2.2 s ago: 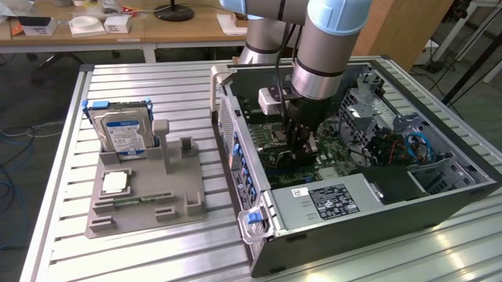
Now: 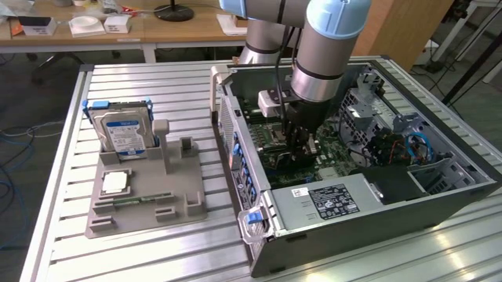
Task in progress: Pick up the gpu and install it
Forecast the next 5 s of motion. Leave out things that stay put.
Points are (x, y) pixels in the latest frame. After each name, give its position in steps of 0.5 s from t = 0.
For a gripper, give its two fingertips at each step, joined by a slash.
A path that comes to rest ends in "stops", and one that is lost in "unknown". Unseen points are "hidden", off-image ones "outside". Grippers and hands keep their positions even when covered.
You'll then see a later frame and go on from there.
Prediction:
gripper: (288, 158)/(291, 164) (288, 157)/(292, 166) (287, 151)/(294, 166) (290, 147)/(296, 159) (293, 147)/(296, 152) (294, 149)/(294, 149) (294, 149)/(295, 149) (294, 149)/(294, 149) (294, 150)/(294, 150) stops

